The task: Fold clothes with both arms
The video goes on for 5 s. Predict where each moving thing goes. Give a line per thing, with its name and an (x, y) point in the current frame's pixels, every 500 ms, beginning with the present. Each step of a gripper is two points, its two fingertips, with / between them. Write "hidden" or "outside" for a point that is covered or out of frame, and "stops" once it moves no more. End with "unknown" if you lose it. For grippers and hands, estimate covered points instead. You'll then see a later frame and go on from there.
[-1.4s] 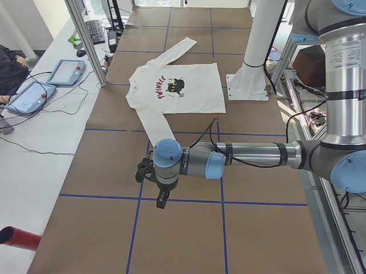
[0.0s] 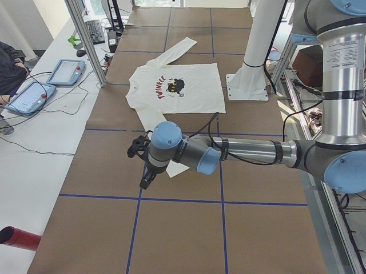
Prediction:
robot's left gripper: (133, 173)/(148, 159) (127, 166)/(144, 154) stops
robot's right gripper: (172, 2)/outside (171, 10)/(170, 6) (177, 22)/(177, 18) (181, 32)/(182, 29) (186, 37)/(185, 35) (188, 39)/(187, 36) (188, 39)/(188, 37) (187, 39)/(187, 39) (186, 36)/(186, 36) (175, 38)/(175, 38) (156, 43)/(156, 43)

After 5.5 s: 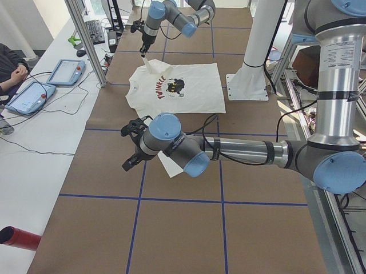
robot's left gripper: (129, 167)/(145, 155) (129, 168)/(146, 156) (130, 169)/(146, 156) (130, 169)/(146, 156) (129, 168)/(146, 155) (131, 160)/(148, 149) (138, 158)/(152, 145) (154, 160)/(166, 148) (172, 166)/(183, 156) (180, 170)/(190, 161) (182, 171)/(191, 163)
robot's right gripper: (145, 64)/(145, 64) (154, 79)/(154, 79) (152, 85)/(152, 85) (149, 87)/(151, 83) (140, 79)/(147, 71) (138, 59)/(143, 51) (148, 37)/(149, 30) (160, 20)/(158, 15) (169, 14)/(166, 9) stops

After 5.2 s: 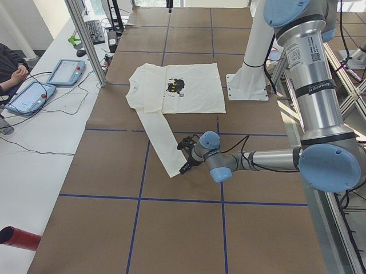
white long-sleeved printed shirt: (172, 99) (172, 99) (172, 98) (172, 97) (172, 94) (173, 91) (175, 88) stops
robot's left gripper: (182, 172)/(191, 164) (183, 171)/(190, 166) (185, 164)/(185, 164) (168, 140)/(168, 140) (145, 110)/(146, 109) (134, 70)/(134, 70) (153, 53)/(153, 53) (159, 56)/(160, 56) (160, 59)/(165, 52) (156, 68)/(162, 59) (149, 83)/(157, 75)
robot's right gripper: (170, 14)/(168, 9) (170, 14)/(168, 9) (170, 13)/(168, 9) (170, 14)/(168, 9) (170, 13)/(168, 9) (170, 13)/(168, 8) (169, 13)/(167, 8) (169, 13)/(167, 8) (169, 13)/(167, 8) (166, 17)/(164, 13) (161, 39)/(161, 33)

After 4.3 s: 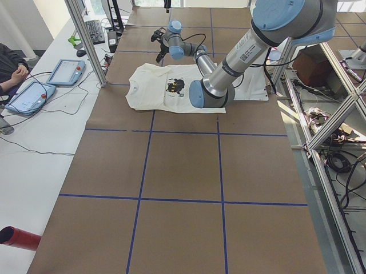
robot's left gripper: (158, 62)/(165, 54) (152, 77)/(160, 69) (145, 90)/(154, 82) (143, 97)/(154, 88) stops
robot's right gripper: (168, 13)/(166, 9) (162, 28)/(161, 23) (161, 53)/(160, 46) (158, 70)/(158, 63) (158, 77)/(158, 70) (158, 77)/(157, 71) (158, 76)/(158, 72) (159, 77)/(158, 73) (159, 77)/(159, 73) stops

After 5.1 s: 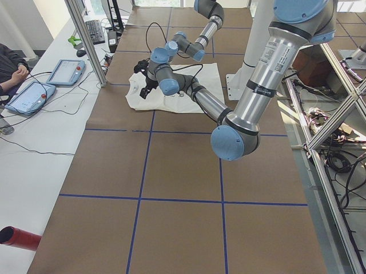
robot's left gripper: (144, 98)/(154, 89) (145, 97)/(155, 88) (145, 97)/(154, 88) (145, 97)/(154, 88) (145, 96)/(154, 87) (148, 94)/(156, 84) (164, 97)/(170, 85) (187, 104)/(189, 91) (213, 111)/(213, 99) (223, 113)/(221, 104) (223, 112)/(222, 104)
robot's right gripper: (159, 75)/(159, 75) (158, 71)/(158, 71) (157, 64)/(157, 64) (155, 64)/(155, 62) (156, 63)/(154, 54) (159, 58)/(158, 50) (172, 60)/(174, 54) (190, 61)/(193, 58) (201, 62)/(204, 59) stops

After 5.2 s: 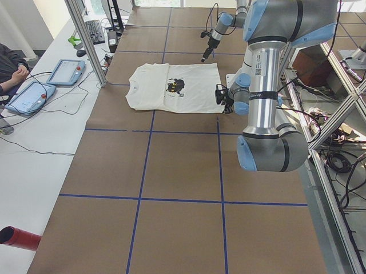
robot's left gripper: (223, 112)/(222, 105) (223, 113)/(222, 106) (223, 113)/(222, 106) (222, 110)/(222, 109) (222, 109)/(222, 108) (222, 107)/(222, 107) stops
robot's right gripper: (202, 62)/(205, 59) (202, 63)/(206, 59) (202, 63)/(206, 59) (202, 63)/(205, 59) (203, 63)/(206, 60) (209, 66)/(212, 63) (213, 66)/(215, 62) (215, 66)/(217, 63) stops

